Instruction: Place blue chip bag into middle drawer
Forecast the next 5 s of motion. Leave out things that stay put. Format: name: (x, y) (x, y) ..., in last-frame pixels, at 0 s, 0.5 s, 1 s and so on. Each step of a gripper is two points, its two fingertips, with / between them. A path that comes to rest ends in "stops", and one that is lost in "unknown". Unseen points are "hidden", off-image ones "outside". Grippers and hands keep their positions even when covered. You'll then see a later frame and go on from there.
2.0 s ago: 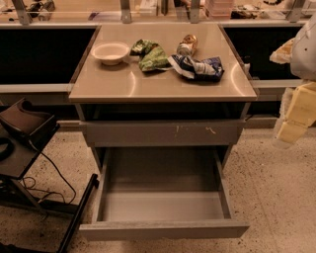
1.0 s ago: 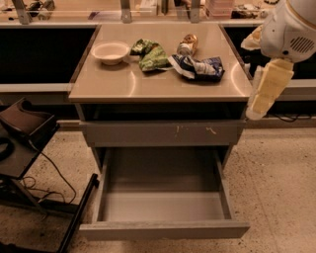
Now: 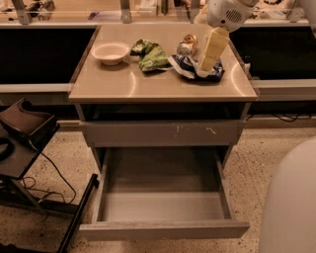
robot gripper: (202, 75)/(195, 22) (202, 75)/(197, 22) (200, 73)/(197, 23) (194, 67)/(195, 20) (188, 65)/(193, 20) (191, 75)/(196, 33) (193, 84)/(198, 45) (191, 83)/(196, 48) (191, 80)/(195, 54) (191, 76)/(194, 59) (192, 72)/(193, 63)

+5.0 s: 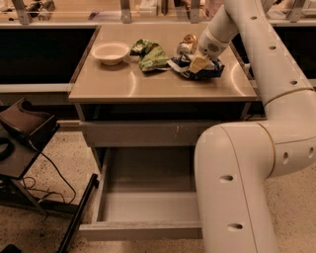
blue chip bag: (197, 67) (215, 57) (257, 36) (266, 31) (275, 27) (267, 43) (226, 99) (221, 102) (201, 124) (185, 138) (178, 145)
robot gripper: (192, 72)/(193, 63) (209, 60)/(210, 52) (248, 37)/(249, 28) (255, 31)/(256, 22) (261, 26)/(263, 17) (254, 41)/(256, 32) (220, 99)/(224, 90) (216, 103)/(219, 94) (198, 125)/(201, 117) (182, 140)/(185, 133) (177, 148)/(180, 141)

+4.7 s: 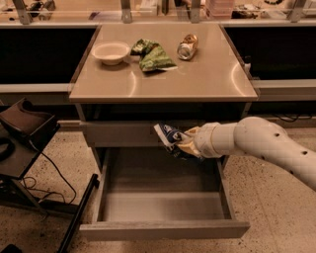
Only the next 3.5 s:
blue chip bag: (179, 143) (178, 147) (180, 159) (183, 173) (184, 182) (184, 187) stops
robot gripper: (177, 145)/(180, 138) (177, 150)/(180, 142) (179, 162)/(182, 155) (181, 176)/(184, 169) (181, 184)/(184, 177) (181, 189)/(184, 182) stops

